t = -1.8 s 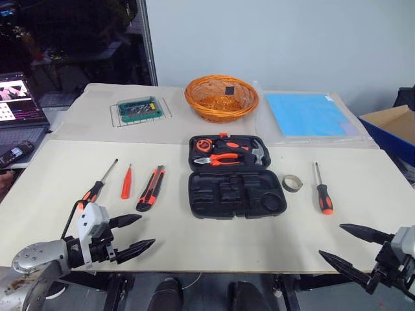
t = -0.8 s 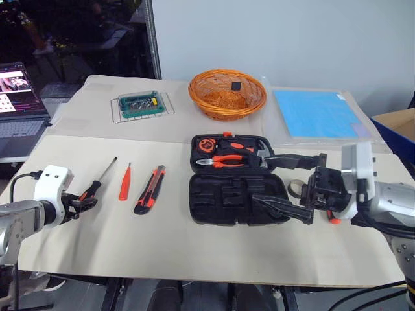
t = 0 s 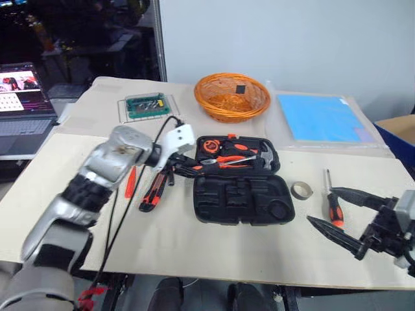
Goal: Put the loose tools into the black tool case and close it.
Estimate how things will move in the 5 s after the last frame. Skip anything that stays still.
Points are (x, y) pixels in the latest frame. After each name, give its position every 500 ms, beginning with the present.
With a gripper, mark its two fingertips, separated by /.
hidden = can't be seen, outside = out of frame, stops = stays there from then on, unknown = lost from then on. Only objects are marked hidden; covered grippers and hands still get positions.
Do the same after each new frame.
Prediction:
black plastic tool case: (241, 181) (240, 181) (237, 178) (237, 178) (236, 179) (236, 179) (238, 179) (238, 179) (234, 177) stops
black and orange screwdriver: (220, 165) (230, 178) (227, 178) (226, 179) (223, 180) (224, 180) (225, 180) (225, 180) (220, 179) stops
black and orange screwdriver: (333, 201) (331, 199) (332, 199) (332, 199) (330, 198) (330, 199) (332, 200) (318, 193) (277, 174) (258, 171) (254, 179)
left gripper: (202, 166)/(202, 174) (217, 175)/(216, 183) (214, 176)/(213, 185) (218, 177)/(218, 182) (220, 177)/(220, 181) (208, 171)/(223, 181) (208, 178)/(220, 203) (207, 185)/(213, 217) (189, 188)/(196, 218) (180, 189)/(187, 218) (175, 189)/(183, 218)
right gripper: (329, 189)/(306, 217) (339, 192)/(314, 220) (332, 189)/(305, 218) (333, 190)/(305, 217) (335, 192)/(307, 214) (338, 187)/(312, 208) (334, 192)/(321, 204) (312, 192)/(309, 197) (269, 173)/(267, 179) (252, 168)/(250, 176) (252, 171)/(249, 182)

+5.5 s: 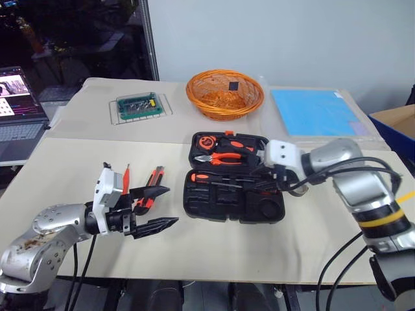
orange voltage tester pen: (126, 183) (122, 184) (125, 183) (122, 184) (134, 164) (179, 174) (217, 192) (215, 190) (214, 191) (216, 192) (218, 192)
left gripper: (171, 189)/(179, 218) (155, 188)/(167, 213) (128, 171)/(150, 187) (116, 188)/(133, 195) (128, 171)/(136, 176) (172, 175)/(175, 181) (208, 188)/(209, 196) (204, 186)/(205, 193) (201, 185)/(202, 195) (212, 187)/(212, 193) (219, 190)/(219, 194)
right gripper: (252, 174)/(249, 189) (243, 180)/(242, 190) (241, 170)/(238, 183) (257, 169)/(250, 201) (267, 175)/(260, 212) (294, 185)/(282, 223) (318, 195)/(300, 232) (318, 197)/(299, 234) (317, 197)/(299, 235) (315, 196)/(297, 233) (314, 196)/(296, 233)

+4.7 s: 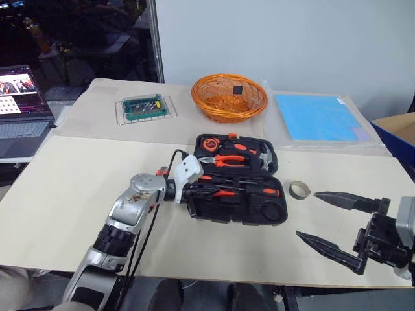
orange and black utility knife: (153, 190) (155, 190) hidden hidden (156, 190) hidden hidden (154, 190) (157, 189) (185, 190) (227, 196)
left gripper: (220, 188)/(220, 191) (219, 189)/(219, 193) (219, 183)/(219, 186) (225, 178)/(225, 182) (216, 190)/(216, 194) (221, 186)/(221, 190) (218, 182)/(218, 186) (203, 175)/(206, 182) (147, 196)/(160, 203) (173, 192)/(183, 200) (209, 192)/(216, 205)
right gripper: (314, 194)/(296, 231) (314, 197)/(296, 234) (314, 198)/(295, 235) (313, 195)/(294, 232) (309, 195)/(290, 232) (308, 197)/(290, 234) (307, 197)/(289, 234) (303, 195)/(287, 232) (293, 186)/(281, 223) (307, 190)/(293, 226) (327, 197)/(308, 232)

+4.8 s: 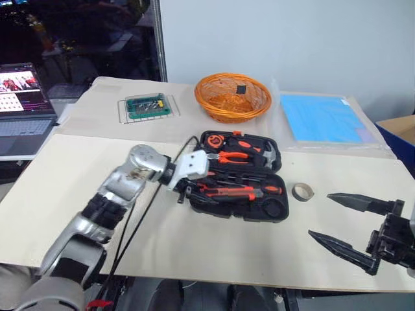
orange and black utility knife: (227, 193) (227, 200) (227, 205) (227, 204) (227, 204) (228, 203) (225, 203) stops
small roll of tape: (302, 192) (302, 192) (302, 192) (301, 192) (301, 192) (304, 193) (301, 192) (299, 190) (300, 191) (302, 188) (292, 190)
left gripper: (209, 189)/(217, 203) (209, 196)/(214, 208) (215, 200)/(216, 209) (227, 201)/(227, 204) (233, 191)/(234, 195) (229, 180)/(229, 184) (220, 188)/(220, 192) (214, 177)/(217, 187) (218, 173)/(223, 196) (219, 173)/(226, 204) (208, 181)/(217, 214)
right gripper: (327, 196)/(308, 231) (328, 198)/(308, 234) (326, 198)/(305, 234) (319, 197)/(299, 233) (313, 200)/(294, 236) (309, 200)/(290, 236) (306, 201)/(288, 236) (311, 194)/(290, 220) (307, 189)/(292, 205) (303, 185)/(294, 194) (292, 189)/(284, 197)

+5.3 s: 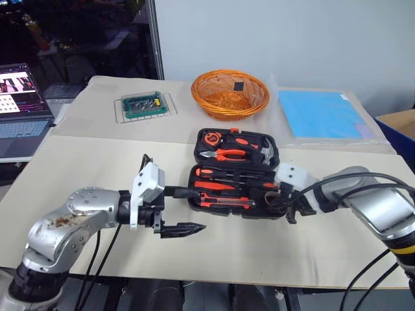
black plastic tool case: (237, 174) (240, 176) (239, 176) (234, 176) (226, 189) (221, 208) (223, 208) (222, 198) (222, 182) (222, 187) (216, 202)
black and orange screwdriver: (224, 174) (228, 176) (227, 176) (222, 176) (212, 190) (206, 208) (208, 208) (207, 199) (206, 188) (207, 183) hidden
black and orange screwdriver: (250, 184) (254, 186) (253, 186) (248, 186) (241, 200) (236, 219) (238, 220) (237, 211) (235, 199) (235, 194) hidden
orange voltage tester pen: (216, 186) (219, 187) (219, 187) (213, 188) (205, 204) (197, 224) (199, 224) (199, 214) (198, 201) (199, 196) hidden
orange and black utility knife: (224, 201) (226, 203) (226, 202) (221, 203) (212, 221) (207, 244) (209, 245) (208, 234) (207, 219) (207, 213) hidden
small roll of tape: (275, 199) (276, 207) (274, 207) (270, 208) (264, 224) (262, 245) (264, 247) (261, 237) (257, 224) (257, 218) hidden
left gripper: (200, 193)/(207, 227) (200, 201)/(207, 241) (178, 155)/(198, 166) (186, 162)/(196, 171) (188, 181)/(188, 187) (182, 191)/(182, 196) (195, 175)/(195, 179) (182, 160)/(183, 167) (180, 148)/(180, 154) (161, 156)/(165, 164) (143, 176)/(152, 190)
right gripper: (276, 199)/(268, 208) (276, 205)/(269, 214) (283, 153)/(267, 165) (282, 152)/(269, 171) (268, 186)/(263, 191) (260, 194)/(256, 199) (259, 177)/(257, 181) (264, 165)/(262, 169) (271, 156)/(270, 161) (286, 177)/(282, 183) (291, 208)/(284, 214)

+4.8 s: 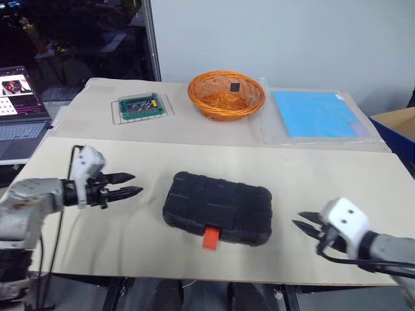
black plastic tool case: (218, 209) (214, 192) (210, 176) (207, 165) (206, 165) (205, 164) (203, 163) (203, 164) (202, 164) stops
left gripper: (136, 176)/(143, 189) (155, 175)/(164, 193) (175, 174)/(185, 198) (192, 175)/(202, 201) (198, 176)/(207, 202) (196, 176)/(206, 201) (194, 175)/(204, 199) stops
right gripper: (298, 214)/(292, 220) (279, 199)/(272, 205) (260, 185)/(253, 190) (243, 177)/(232, 186) (235, 178)/(220, 189) (231, 176)/(220, 185) (229, 173)/(220, 181) (235, 174)/(222, 183) (231, 174)/(225, 178) (227, 168)/(223, 172) (220, 169)/(218, 172)

